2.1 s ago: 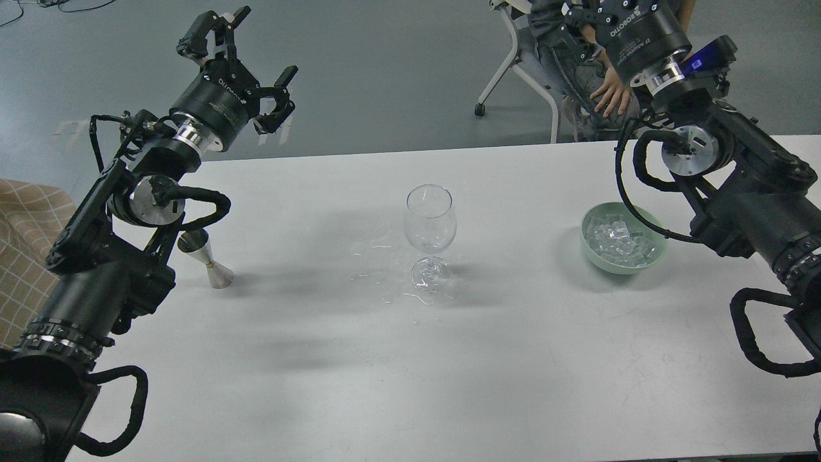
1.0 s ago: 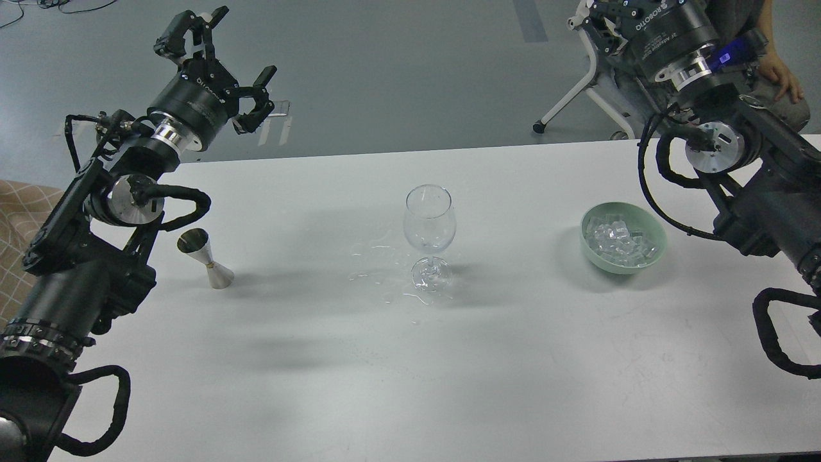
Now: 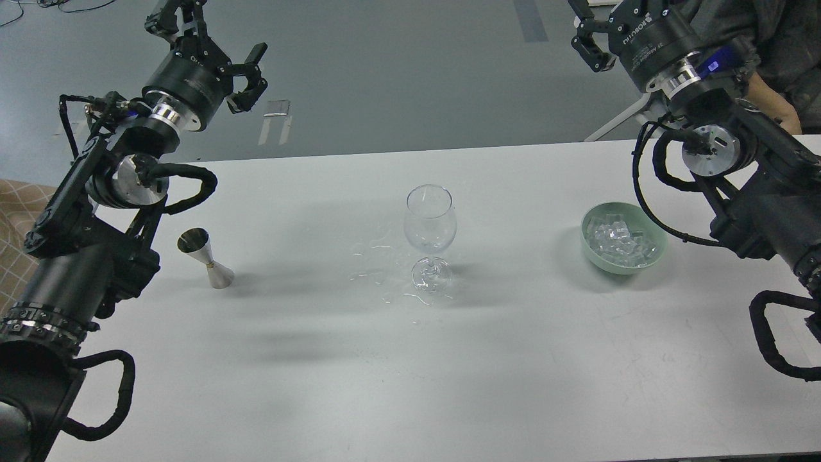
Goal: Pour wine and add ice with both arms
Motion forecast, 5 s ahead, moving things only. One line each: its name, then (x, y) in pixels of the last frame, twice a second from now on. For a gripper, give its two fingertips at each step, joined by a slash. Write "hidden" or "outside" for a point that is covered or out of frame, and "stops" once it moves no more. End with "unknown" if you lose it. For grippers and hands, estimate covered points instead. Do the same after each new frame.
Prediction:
robot's left gripper: outside/(259, 42) outside/(261, 31) outside/(262, 33) outside/(268, 44) (137, 52)/(199, 102) (115, 183)/(183, 211) (140, 245)/(201, 261) (161, 272)/(219, 285) (170, 269)/(226, 281) (183, 249)/(236, 262) (200, 246)/(234, 254)
robot's right gripper: outside outside outside outside outside/(573, 0) outside/(568, 14) outside/(571, 20) outside/(573, 28) outside/(564, 40) stops

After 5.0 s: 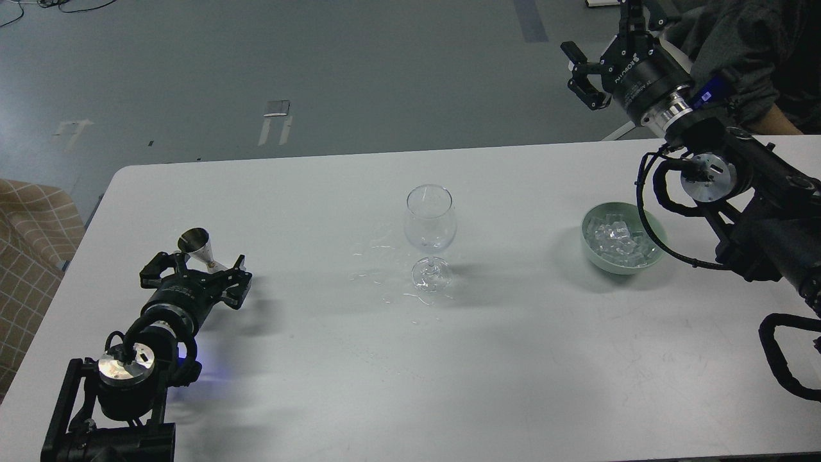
steel jigger: (207, 258) (207, 258) (212, 254) (210, 249) (229, 222) (255, 197) (286, 183) (306, 186) (320, 189) (335, 190) (352, 189)
robot's left gripper: (200, 246)/(233, 254) (196, 244)/(226, 251) (207, 240)/(221, 244) (212, 241)/(212, 241) (213, 202)/(213, 202) (247, 179)/(247, 179) (289, 177)/(289, 177) (310, 180)/(310, 181) (329, 189)/(329, 189) (339, 189)/(340, 189) (360, 183)/(360, 183)
robot's right gripper: outside/(566, 44) outside/(566, 44) outside/(565, 45) outside/(567, 47) outside/(567, 48) outside/(566, 57) (607, 6)/(570, 63) (607, 18)/(570, 73) stops

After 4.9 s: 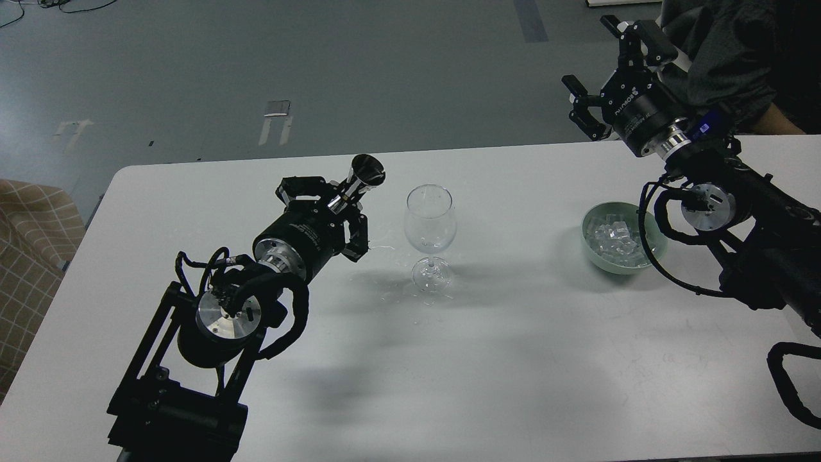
steel jigger: (348, 191) (373, 179) (383, 176) (383, 174) (384, 173) (386, 172) (388, 171) (390, 167) (384, 159) stops
robot's left gripper: (355, 184)/(356, 184) (379, 171)/(379, 172) (386, 170)/(386, 170) (386, 167)/(386, 167) (381, 164)/(381, 164) (387, 166)/(387, 166) (384, 161)/(384, 161) (387, 156)/(388, 157) (378, 146)/(378, 147) (394, 147)/(394, 148) (393, 146)/(393, 147)

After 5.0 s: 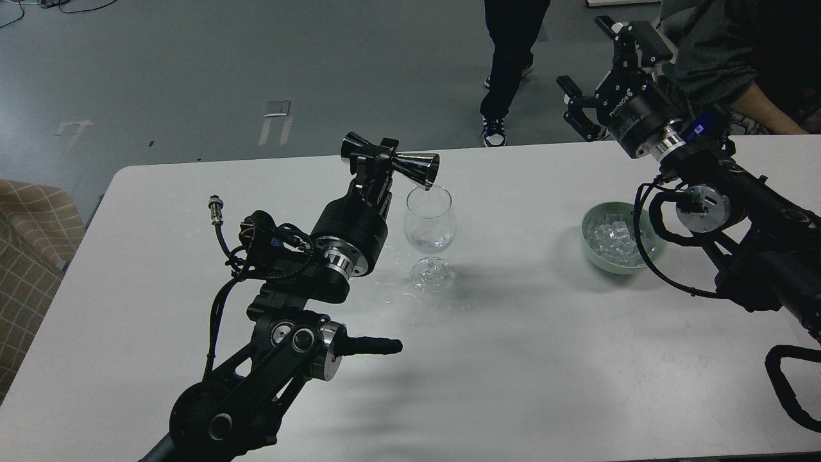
steel jigger: (390, 159) (380, 147) (319, 100) (267, 123) (215, 145) (200, 175) (205, 204) (215, 228) (219, 239) (223, 253) (227, 265)
robot's left gripper: (393, 146)/(393, 146) (376, 133)/(376, 134) (317, 85)/(319, 87) (252, 86)/(255, 87) (203, 128)/(212, 131) (195, 179)/(203, 181) (208, 199)/(217, 201) (216, 222)/(226, 224) (217, 229)/(228, 232) (214, 242)/(236, 246) (212, 248)/(237, 253)
robot's right gripper: (598, 24)/(562, 79) (597, 26)/(562, 81) (598, 28)/(562, 82) (598, 29)/(563, 84) (597, 31)/(562, 85) (580, 48)/(552, 102) (581, 53)/(556, 106) (581, 59)/(556, 111) stops

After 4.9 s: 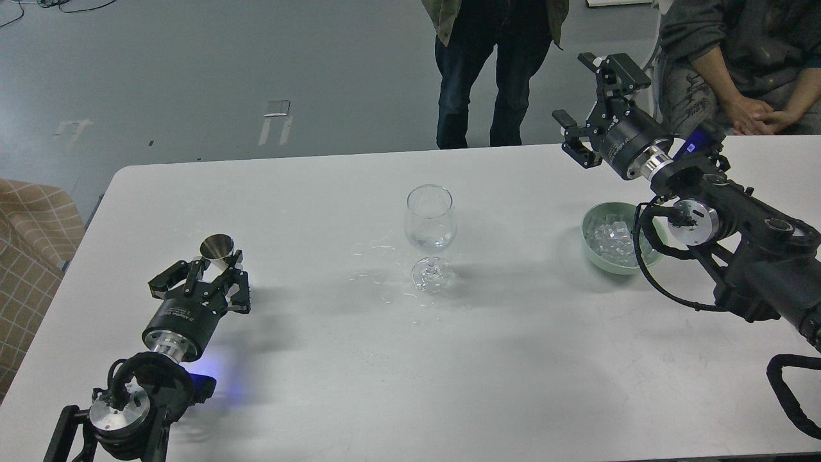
robot's left gripper: (212, 248)/(236, 253) (212, 248)/(239, 253) (209, 249)/(242, 255) (206, 250)/(247, 258) (197, 252)/(252, 262) (198, 256)/(252, 266) (193, 264)/(248, 274) (162, 292)/(219, 300) (48, 248)/(119, 268) (2, 96)/(79, 143) (101, 17)/(158, 79)
robot's right gripper: (581, 60)/(557, 112) (581, 60)/(557, 112) (581, 60)/(557, 112) (581, 61)/(556, 113) (581, 61)/(557, 113) (581, 60)/(556, 112) (581, 61)/(556, 113) (580, 58)/(555, 111) (577, 50)/(552, 104) (581, 33)/(554, 89) (598, 14)/(570, 72)

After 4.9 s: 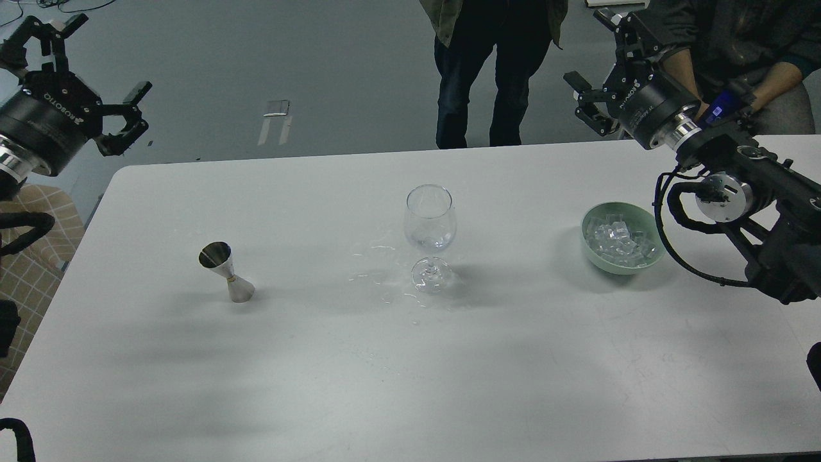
clear ice cube: (618, 231) (618, 231) (618, 231) (618, 231) (618, 231) (618, 231) (624, 217) (640, 182) (656, 147) (591, 62) (477, 121)
robot's left gripper: (82, 18)/(141, 80) outside/(168, 36) outside/(199, 48) outside/(232, 61) outside/(236, 60) outside/(240, 61) outside/(240, 61) outside/(239, 60) outside/(238, 59) outside/(236, 51) outside/(236, 50)
robot's right gripper: (598, 17)/(569, 75) (600, 9)/(575, 68) (646, 41)/(654, 81) (629, 173)/(670, 168) (602, 223)/(642, 211) (605, 225)/(630, 218) (605, 232)/(625, 224) (612, 232)/(615, 230) (640, 176)/(640, 176) (590, 52)/(590, 52) (455, 121)/(455, 121)

